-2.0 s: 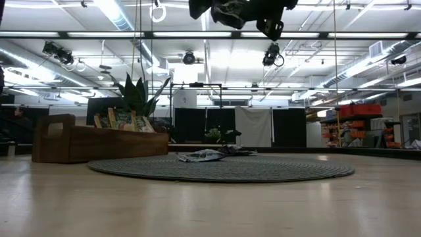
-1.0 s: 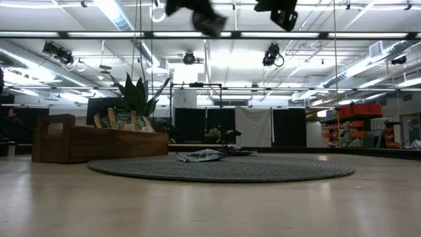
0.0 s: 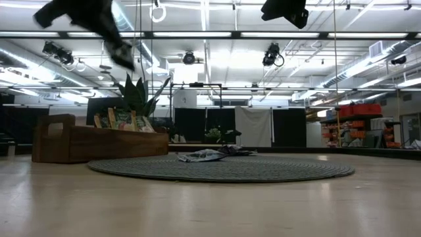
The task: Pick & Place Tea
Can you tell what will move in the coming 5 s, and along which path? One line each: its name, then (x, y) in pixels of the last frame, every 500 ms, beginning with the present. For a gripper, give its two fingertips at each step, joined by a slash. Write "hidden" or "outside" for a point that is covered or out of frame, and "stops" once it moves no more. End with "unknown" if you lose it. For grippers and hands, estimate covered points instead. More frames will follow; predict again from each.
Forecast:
blue and white tea packet: (121, 55) (88, 97) (83, 109) (80, 121) (76, 126) (79, 126) (77, 129) (74, 131) (72, 133) stops
robot's left gripper: (121, 43)/(121, 43) (86, 89)/(86, 89) (86, 96)/(86, 96) (84, 108)/(84, 108) (80, 107)/(83, 107) (75, 108)/(89, 108) (67, 110)/(86, 111) (67, 106)/(92, 105) (80, 74)/(106, 66) (103, 29)/(125, 15) (110, 21)/(129, 8)
robot's right gripper: (263, 13)/(263, 20) (258, 7)/(258, 14) (257, 5)/(257, 13) (256, 5)/(257, 13) (256, 5)/(257, 12) (256, 5)/(257, 12) (256, 5)/(257, 12) (256, 5)/(257, 12) (250, 25)/(252, 31) (238, 93)/(248, 101) (232, 128)/(244, 136)

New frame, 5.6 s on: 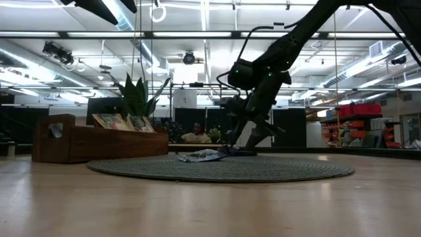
dark blackcurrant tea packet: (230, 150) (232, 149) (235, 149) (223, 109) (214, 65) (210, 43) (206, 22) (208, 22) (208, 23) (209, 20) (206, 11)
robot's left gripper: (118, 23)/(136, 12) (118, 24)/(136, 12) (118, 24)/(136, 12) (119, 23)/(138, 10) (140, 23)/(160, 2) (160, 18)/outside (195, 20)/outside (199, 25)/(209, 5) (200, 21)/(207, 7) (203, 15)/(206, 11) (204, 6)/(204, 6)
robot's right gripper: (231, 145)/(244, 151) (236, 152)/(243, 155) (238, 144)/(238, 144) (227, 105)/(227, 105) (220, 59)/(220, 59) (215, 33)/(215, 33) (211, 9)/(211, 9) (212, 9)/(212, 9) (212, 8)/(212, 8) (212, 8)/(212, 8) outside

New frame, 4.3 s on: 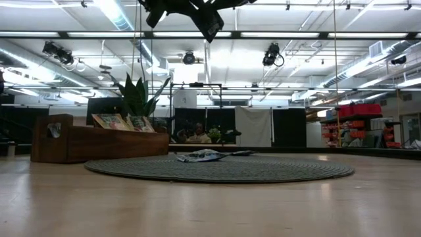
blue and white tea packet: (70, 134) (70, 134) (70, 134) (70, 134) (68, 134) (66, 134) (62, 135) stops
dark blackcurrant tea packet: (208, 23) (210, 16) (199, 2) (135, 39) (108, 74) (89, 109) (80, 122) (80, 124) (82, 124) stops
robot's left gripper: (202, 18)/(206, 10) (204, 13)/(205, 13) outside (127, 32)/(127, 32) (85, 72)/(85, 72) (79, 105)/(79, 105) (71, 115)/(71, 115) (68, 118)/(68, 118) (64, 120)/(72, 116) (57, 120)/(72, 114) (76, 93)/(88, 89)
robot's right gripper: (212, 8)/(212, 8) (211, 9)/(212, 8) outside (244, 8)/(250, 15) stops

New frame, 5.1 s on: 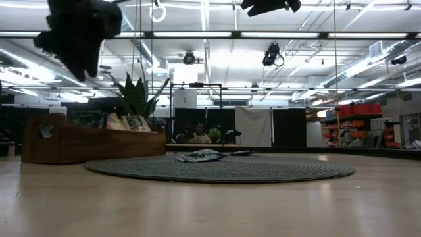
blue and white tea packet: (61, 135) (61, 135) (61, 135) (64, 135) (68, 135) (71, 135) stops
dark blackcurrant tea packet: (86, 124) (86, 123) (86, 123) (90, 123) (95, 123) (99, 122) (101, 122) stops
dark patterned tea packet: (241, 153) (241, 153) (241, 153) (240, 153) (240, 153) (239, 151) (230, 115) (218, 71) (208, 40) (203, 29) (203, 27)
pale silvery tea packet: (201, 156) (201, 156) (201, 156) (204, 156) (207, 155) (210, 155) stops
round woven placemat: (219, 168) (219, 168) (219, 168) (222, 167) (226, 167) (229, 166) stops
robot's left gripper: (82, 83)/(93, 79) (132, 36)/(142, 25) (138, 32)/(149, 20) (138, 32)/(149, 20) (139, 32)/(149, 20) (138, 32)/(149, 20) (139, 32)/(149, 20) (152, 31)/(165, 17) (178, 17)/outside (194, 26)/(205, 7) (198, 23)/(203, 15)
robot's right gripper: (242, 8)/(248, 15) (248, 57)/(256, 63) (245, 125)/(257, 129) (248, 149)/(264, 152) (245, 153)/(258, 155) (251, 154)/(252, 154) (250, 141)/(250, 141) (232, 85)/(232, 85) (215, 48)/(215, 48) (209, 38)/(209, 38) (211, 41)/(211, 41)

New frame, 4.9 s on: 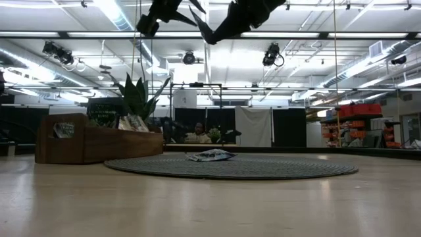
dark patterned tea packet: (203, 27) (196, 31) (162, 38) (107, 47) (94, 63) (87, 86) (84, 103) (91, 109) (91, 111) (89, 112) (82, 117)
robot's left gripper: (196, 25)/(204, 13) (199, 19)/(200, 19) (159, 27)/(159, 27) (108, 35)/(108, 35) (99, 49)/(99, 49) (97, 70)/(97, 70) (94, 100)/(94, 100) (98, 102)/(98, 102) (100, 99)/(100, 99) (96, 100)/(96, 100) (90, 104)/(91, 104)
robot's right gripper: (211, 41)/(211, 41) (212, 42)/(212, 42) (234, 41)/(236, 47) (232, 36)/(235, 43) (231, 32)/(234, 40) (228, 28)/(231, 37) stops

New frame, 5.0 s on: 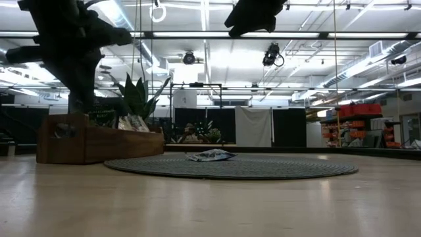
dark patterned tea packet: (82, 117) (88, 116) (72, 128) (69, 127) (66, 126) stops
pale silvery tea packet: (211, 155) (211, 155) (211, 155) (211, 155) (211, 155) (211, 155) (210, 155) (210, 155) (209, 144) (195, 87) (188, 42)
robot's left gripper: (90, 104)/(91, 104) (96, 104)/(96, 104) (79, 120)/(80, 120) (73, 111)/(86, 109) (91, 78)/(109, 72) (98, 65)/(116, 56) (99, 64)/(116, 55) (99, 64)/(117, 55) (99, 64)/(117, 55) (122, 56)/(139, 44) (166, 36)/(179, 20)
robot's right gripper: (226, 27)/(230, 36) (225, 25)/(229, 34) (225, 25)/(229, 34) (225, 25)/(229, 34) (224, 44)/(229, 53) (220, 116)/(229, 122) (218, 139)/(228, 143) (221, 156)/(230, 158) (223, 153)/(224, 153) (210, 102)/(210, 102) (199, 47)/(199, 47)

